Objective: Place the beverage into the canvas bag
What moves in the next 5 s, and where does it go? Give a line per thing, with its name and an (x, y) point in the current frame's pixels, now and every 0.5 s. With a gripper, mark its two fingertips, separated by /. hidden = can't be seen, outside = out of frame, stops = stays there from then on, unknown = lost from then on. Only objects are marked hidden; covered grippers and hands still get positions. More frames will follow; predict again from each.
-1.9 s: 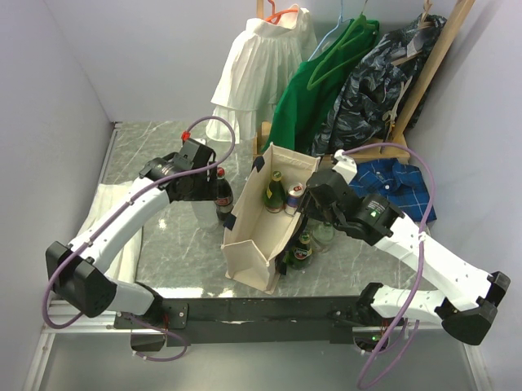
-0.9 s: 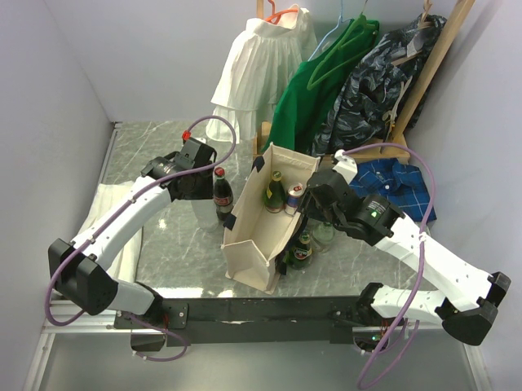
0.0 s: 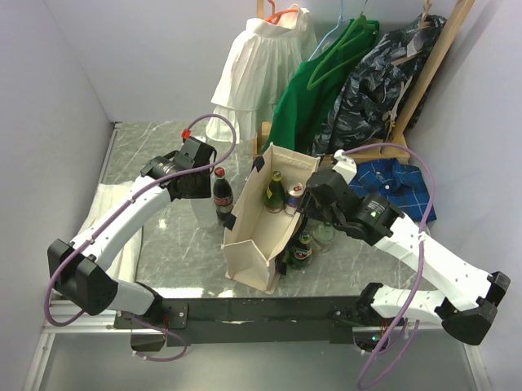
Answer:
clear plastic bottle with blue cap: (204, 213) (202, 212) (200, 204) (197, 196) (196, 190) (196, 184) (205, 181) (220, 180) (239, 179) (258, 186) (264, 193)
robot's left gripper: (195, 194)/(205, 194) (193, 193)/(203, 193) (189, 185)/(200, 186) (187, 177)/(197, 177) (185, 166)/(196, 166) (183, 156)/(194, 157) (185, 149)/(196, 151) (208, 146)/(219, 150) (232, 146)/(242, 152) (255, 157)/(265, 164) (265, 177)/(274, 183)
robot's right gripper: (298, 201)/(309, 205) (297, 202)/(308, 206) (296, 204)/(306, 207) (302, 209)/(305, 210) (307, 214)/(307, 214) (309, 216)/(309, 216) stops

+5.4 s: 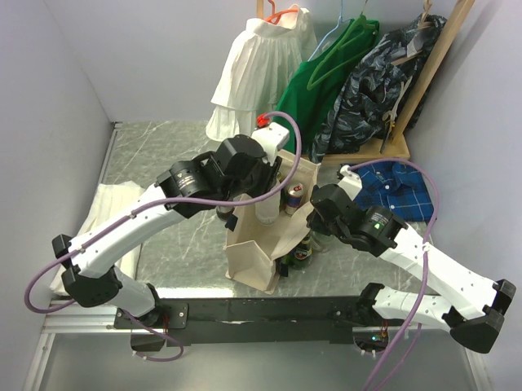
clear plastic bottle with blue cap: (268, 197) (265, 201) (260, 205) (264, 203) (269, 202) (266, 204) (268, 206) (268, 207) stops
robot's left gripper: (266, 176)/(275, 182) (263, 183)/(272, 188) (257, 184)/(266, 188) (260, 178)/(269, 182) (266, 180)/(275, 184) (260, 179)/(269, 182) (262, 183)/(271, 186) (264, 185)/(273, 188) stops

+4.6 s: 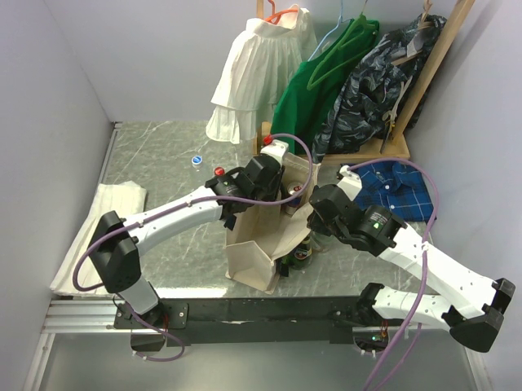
robot's left gripper: (267, 184)/(276, 188) (266, 182)/(275, 185) (264, 183)/(273, 186) (258, 188)/(271, 192) (260, 192)/(275, 197) (258, 192)/(275, 197) (257, 189)/(275, 195) (254, 179)/(275, 185) (244, 172)/(268, 180) (229, 179)/(254, 187) (220, 191)/(244, 198)
robot's right gripper: (311, 218)/(311, 218) (311, 218)/(311, 218) (310, 218)/(310, 218) (310, 218)/(310, 218) (310, 218)/(310, 218) (309, 218)/(309, 218) (309, 217)/(309, 217) (310, 215)/(310, 215) (309, 206)/(315, 208) (312, 203)/(320, 205) (318, 205)/(327, 208)

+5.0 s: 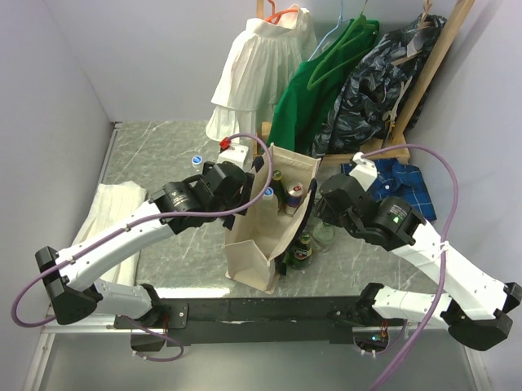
clear glass bottle: (323, 235) (323, 235) (323, 235) (323, 235) (323, 235) (324, 235) (328, 231) (335, 219) (343, 209) (343, 197) (334, 183)
robot's left gripper: (220, 191)/(244, 198) (220, 196)/(244, 203) (220, 199)/(243, 207) (219, 201)/(242, 208) (218, 202)/(242, 209) (220, 203)/(243, 210) (220, 203)/(243, 210) (228, 205)/(240, 210) (235, 209)/(235, 209) (240, 211)/(240, 211) (242, 212)/(242, 212)
robot's right gripper: (318, 205)/(327, 208) (325, 215)/(345, 222) (327, 220)/(348, 228) (321, 215)/(338, 222) (322, 223)/(333, 226) (324, 223)/(333, 225) (331, 219)/(340, 222) (341, 203)/(351, 207) (351, 196)/(361, 200) (357, 178)/(367, 182) (348, 161)/(359, 164)

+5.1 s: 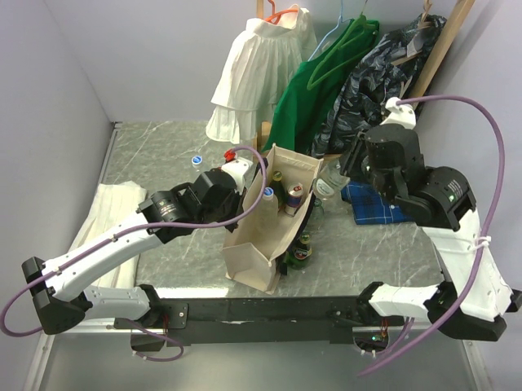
clear glass bottle: (332, 179) (321, 176) (309, 179) (297, 186) (294, 199) (292, 204) (290, 208) (289, 212) (288, 215) stops
robot's right gripper: (343, 157)/(354, 159) (333, 151)/(343, 153) (310, 150)/(321, 150) (300, 164)/(310, 164) (297, 181)/(308, 181) (294, 185)/(304, 185) (289, 192)/(299, 193) (289, 194)/(298, 195) (288, 198)/(297, 198) (287, 201)/(296, 201) (285, 204)/(294, 204)

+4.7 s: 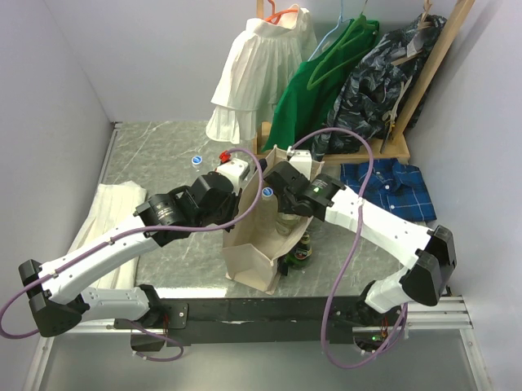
robot's left gripper: (237, 211)/(237, 211) (237, 211)/(237, 211) (236, 211)/(236, 211) (233, 209)/(234, 209) (232, 208)/(233, 209) (232, 208)/(233, 208) (232, 207)/(233, 208) (232, 207)/(233, 208) (226, 203)/(233, 206) (212, 191)/(235, 198) (198, 180)/(225, 182)
robot's right gripper: (286, 203)/(295, 204) (285, 205)/(294, 205) (284, 206)/(293, 206) (284, 207)/(293, 207) (283, 208)/(292, 208) (282, 209)/(294, 209) (280, 210)/(297, 210) (281, 202)/(299, 203) (284, 193)/(303, 195) (291, 187)/(310, 190) (298, 192)/(318, 196)

